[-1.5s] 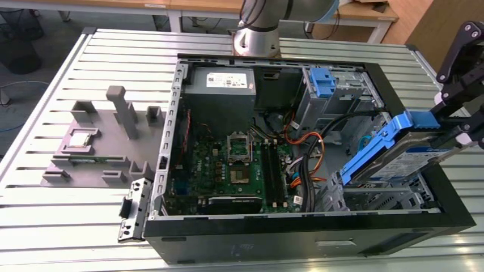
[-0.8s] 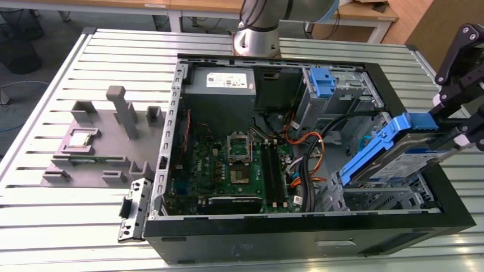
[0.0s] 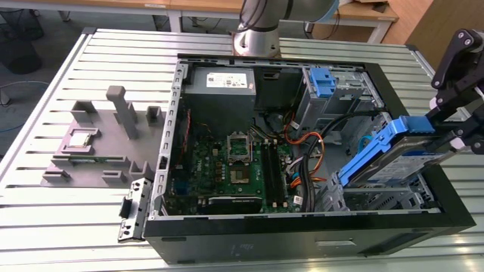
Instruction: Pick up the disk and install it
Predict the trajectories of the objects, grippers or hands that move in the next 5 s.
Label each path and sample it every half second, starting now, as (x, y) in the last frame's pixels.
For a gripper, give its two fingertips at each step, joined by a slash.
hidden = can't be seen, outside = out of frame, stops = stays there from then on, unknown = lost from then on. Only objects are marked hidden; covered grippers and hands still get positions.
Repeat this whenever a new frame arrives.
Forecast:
hard disk in blue caddy: (392, 153) (389, 156) (387, 159) (385, 161) (382, 163) (380, 165) (378, 167) (377, 167) (370, 177) (363, 187) (363, 187)
gripper: (424, 127)/(434, 146) (420, 131)/(430, 150) (416, 135)/(426, 154) (412, 140)/(421, 158) (408, 144)/(417, 162) (404, 148)/(412, 166) (401, 151)/(409, 169) (401, 151)/(409, 169) (400, 149)/(411, 172) stops

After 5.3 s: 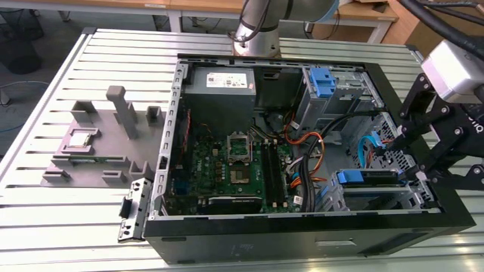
gripper: (396, 151)/(408, 178) (394, 153)/(406, 179) (394, 153)/(406, 180) (396, 159)/(402, 174) (399, 166)/(399, 167) (399, 166)/(399, 166) (397, 169)/(397, 169) (393, 172)/(393, 172) (390, 176)/(390, 176) (386, 179)/(386, 179) (380, 178)/(380, 178)

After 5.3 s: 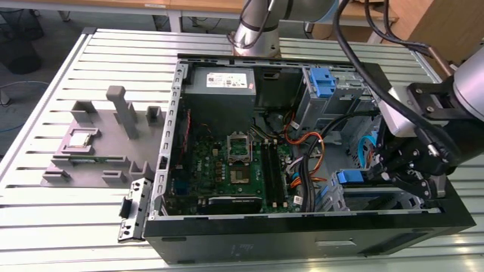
gripper: (377, 178)/(377, 178) (374, 179)/(374, 179) (372, 181)/(372, 181) (372, 181)/(372, 181) (372, 181)/(372, 181) (375, 178)/(375, 178) (379, 174)/(379, 174) (383, 169)/(383, 169) (386, 166)/(386, 166) stops

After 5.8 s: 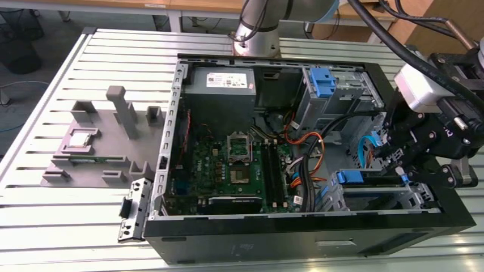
gripper: (383, 159)/(389, 172) (382, 157)/(390, 174) (382, 157)/(390, 174) (382, 157)/(390, 174) (382, 156)/(389, 173) (380, 152)/(387, 168) (377, 147)/(384, 163) (375, 142)/(381, 157) (375, 141)/(382, 156) (376, 140)/(383, 155) (381, 139)/(388, 154)

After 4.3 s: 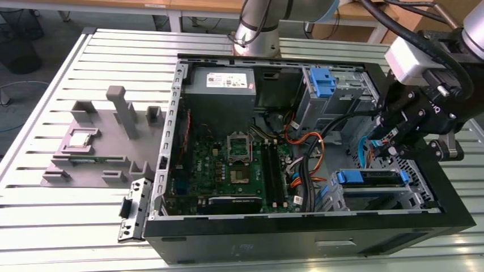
gripper: (376, 140)/(383, 155) (379, 139)/(386, 155) (380, 140)/(387, 155) (381, 142)/(388, 158) (382, 145)/(388, 160) (381, 146)/(387, 161) (381, 146)/(387, 161) (381, 148)/(386, 160) (383, 152)/(384, 156) (383, 152)/(384, 156) (384, 156)/(386, 160)

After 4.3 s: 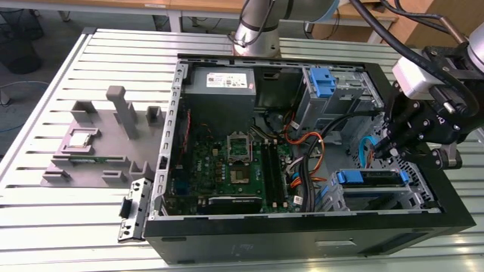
gripper: (383, 152)/(384, 156) (383, 154)/(385, 157) (385, 159)/(386, 163) (384, 163)/(385, 167) stops

